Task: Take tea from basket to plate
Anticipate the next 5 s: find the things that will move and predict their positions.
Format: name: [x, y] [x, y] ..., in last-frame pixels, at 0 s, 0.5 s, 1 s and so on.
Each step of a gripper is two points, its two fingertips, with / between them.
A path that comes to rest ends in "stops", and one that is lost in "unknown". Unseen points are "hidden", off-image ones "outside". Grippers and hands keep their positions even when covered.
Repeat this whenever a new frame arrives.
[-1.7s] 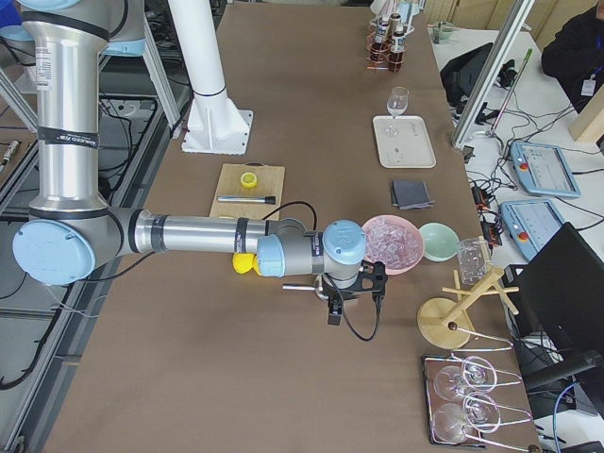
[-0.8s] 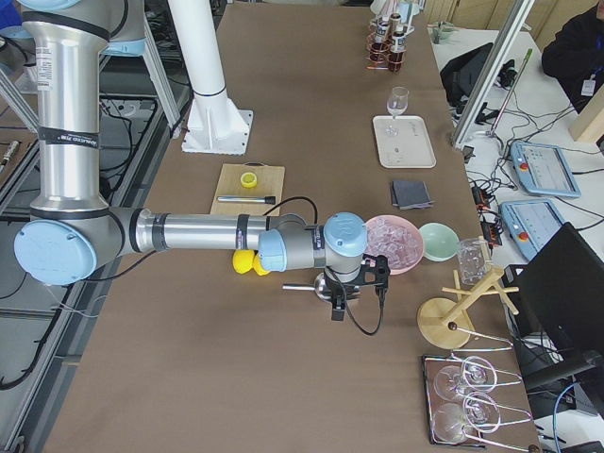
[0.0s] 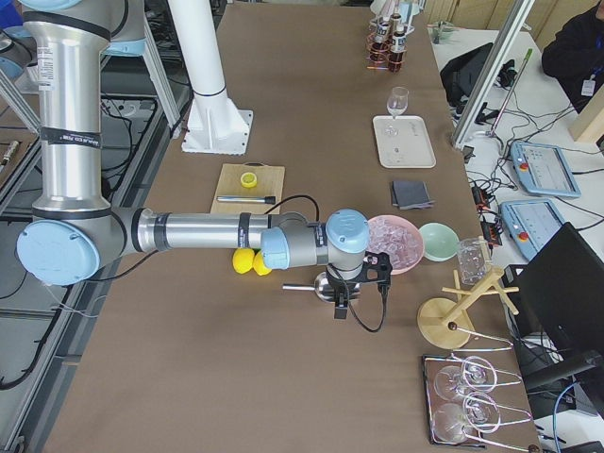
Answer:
tea bottle: [396, 49] [395, 45] [391, 44] [369, 61] [354, 79] [342, 98] [324, 117] [318, 124] [315, 129] stops
tea bottle: [379, 41] [376, 35] [371, 32] [350, 47] [335, 64] [321, 81] [304, 98] [298, 104] [294, 109] stops
tea bottle: [394, 34] [392, 28] [389, 25] [372, 38] [358, 54] [345, 70] [328, 88] [322, 95] [318, 99] stops
copper wire basket: [386, 46] [383, 41] [378, 39] [357, 54] [342, 71] [329, 88] [311, 107] [305, 113] [301, 118] stops
robot's left gripper: outside outside outside outside [353, 20]/[358, 21] [336, 39]/[342, 40] [318, 59]/[324, 60] [313, 65]/[319, 66] [310, 72]/[315, 73] stops
robot's right gripper: [341, 281]/[340, 313] [338, 287]/[339, 319] [332, 301]/[336, 333] [330, 307]/[335, 340] [330, 305]/[335, 339] [331, 310]/[336, 345] [328, 312]/[334, 347] [329, 304]/[337, 339] [335, 292]/[347, 325] [352, 266]/[371, 295] [351, 226]/[374, 250]

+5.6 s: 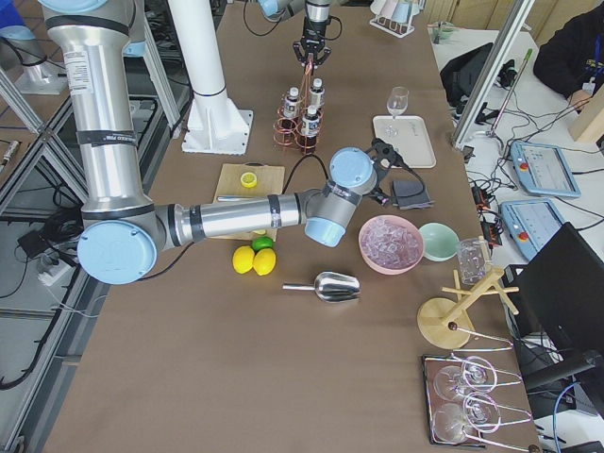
tea bottle: [309, 129] [316, 126] [322, 123] [320, 126] stops
tea bottle: [289, 111] [296, 109] [303, 107] [300, 108] stops
tea bottle: [314, 102] [320, 97] [325, 94] [322, 96] stops
copper wire basket: [297, 120] [304, 116] [310, 113] [308, 116] stops
robot's right gripper: [359, 175]/[381, 195] [348, 143]/[368, 161] [329, 120]/[350, 134] [319, 116]/[340, 126] [312, 113]/[334, 121] [312, 105]/[332, 113] [312, 103]/[332, 111] [311, 99]/[329, 107] [313, 100]/[331, 108] [322, 103]/[340, 112] [320, 100]/[338, 112]

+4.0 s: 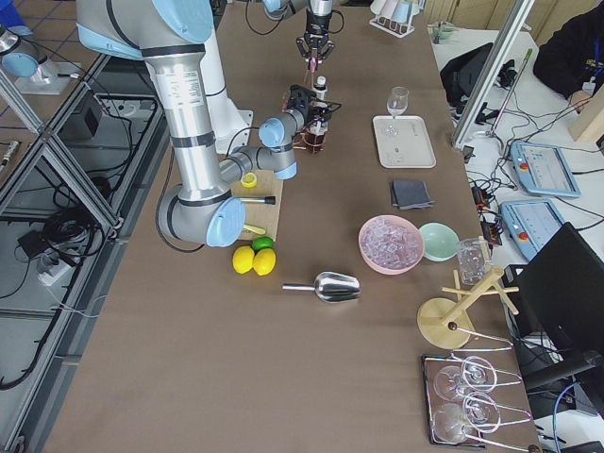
tea bottle: [317, 129] [317, 129] [317, 129] [317, 129] [317, 129] [317, 127] [317, 124] [316, 121] [329, 118] [346, 117] [365, 116]
copper wire basket: [305, 119] [305, 119] [305, 119] [305, 119] [305, 119] [305, 119] [305, 119] [305, 119] [306, 117] [309, 114] [314, 108]
robot's left gripper: [311, 72]/[317, 72] [311, 72]/[317, 72] [311, 72]/[317, 72] [311, 71]/[317, 72] [312, 72]/[317, 72] [311, 72]/[317, 72] [311, 72]/[317, 72] [311, 71]/[317, 72] [312, 72]/[317, 72] [313, 70]/[319, 71] [337, 46]/[342, 46]
robot's right gripper: [313, 100]/[331, 108] [322, 103]/[340, 112] [320, 100]/[337, 112] [316, 97]/[333, 110] [317, 101]/[334, 113] [320, 102]/[334, 113] [324, 102]/[331, 107] [324, 87]/[331, 92] [336, 68]/[343, 72] [356, 71]/[363, 76] [391, 91]/[398, 95]

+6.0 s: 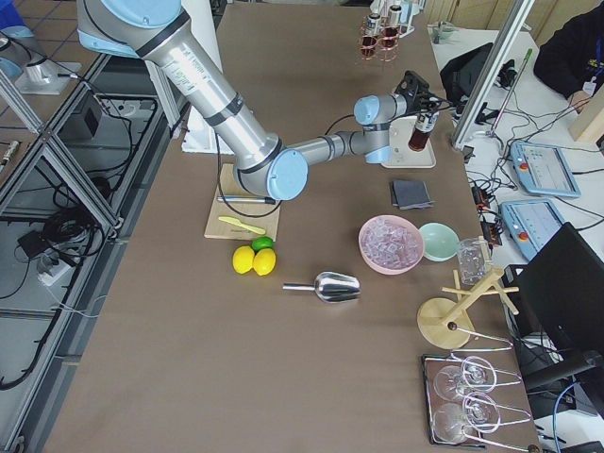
tea bottle: [423, 126] [412, 130] [404, 132] [401, 133] stops
tea bottle: [370, 35] [380, 27] [381, 27] [380, 30] [377, 35] stops
robot's right gripper: [434, 98]/[440, 103] [421, 104]/[426, 110] [413, 108]/[418, 114] [410, 108]/[415, 114] [403, 101]/[417, 115] [397, 89]/[412, 104] [381, 88]/[397, 103] [349, 102]/[365, 117] [329, 140]/[342, 158] [321, 186]/[330, 207] [310, 252]/[311, 280]

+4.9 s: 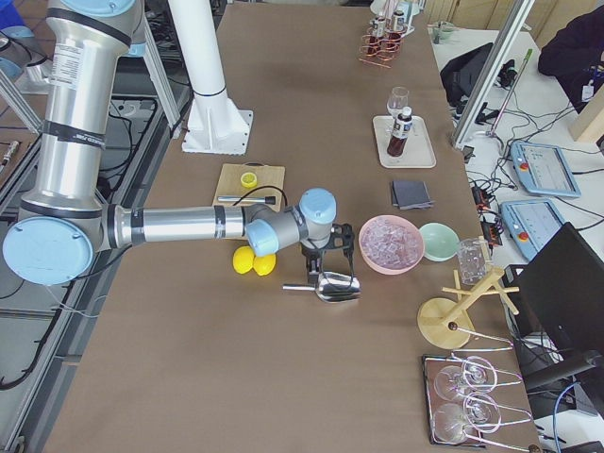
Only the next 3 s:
robot's right gripper: [311, 244]/[313, 270] [303, 308]/[299, 340] [314, 290]/[309, 321] [318, 283]/[312, 312] stops

